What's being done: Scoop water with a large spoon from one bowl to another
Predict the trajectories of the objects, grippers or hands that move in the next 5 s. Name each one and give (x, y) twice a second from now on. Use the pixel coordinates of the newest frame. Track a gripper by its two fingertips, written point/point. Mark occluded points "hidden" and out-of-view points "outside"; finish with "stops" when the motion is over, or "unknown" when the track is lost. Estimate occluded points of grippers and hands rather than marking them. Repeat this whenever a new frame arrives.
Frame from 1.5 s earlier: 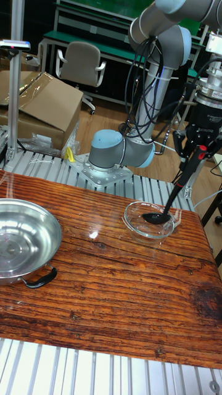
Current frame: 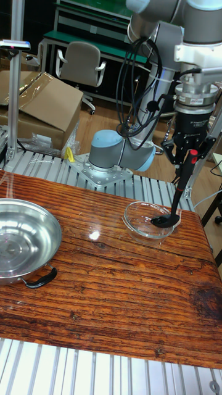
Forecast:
black ladle with red-tipped handle: (179, 192) (178, 191) (178, 190) (177, 189) (176, 189) (175, 189) (174, 190) (173, 192) (168, 193) (161, 194) (155, 188)
black two-finger gripper: (177, 175)/(184, 177) (175, 175)/(183, 176) (174, 176)/(181, 176) (173, 176)/(180, 175) (172, 176)/(179, 175) (170, 176)/(178, 175) (169, 178)/(176, 176) (167, 180)/(175, 177) (163, 180)/(170, 179) (158, 181)/(165, 180) (153, 175)/(160, 175)

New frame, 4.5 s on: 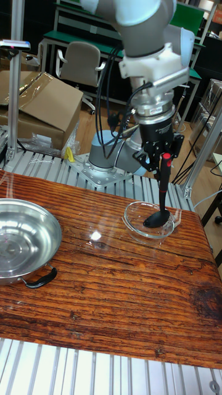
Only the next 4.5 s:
black ladle with red-tipped handle: (161, 194) (155, 188) (148, 183) (125, 182) (106, 183) (101, 193) (101, 200) (100, 208) (98, 218) (96, 224)
black two-finger gripper: (158, 181)/(165, 180) (153, 175)/(160, 175) (148, 169)/(156, 170) (127, 168)/(134, 170) (108, 169)/(116, 171) (102, 179)/(109, 181) (102, 186)/(109, 188) (102, 198)/(111, 199) (103, 212)/(114, 213) (103, 220)/(115, 221)

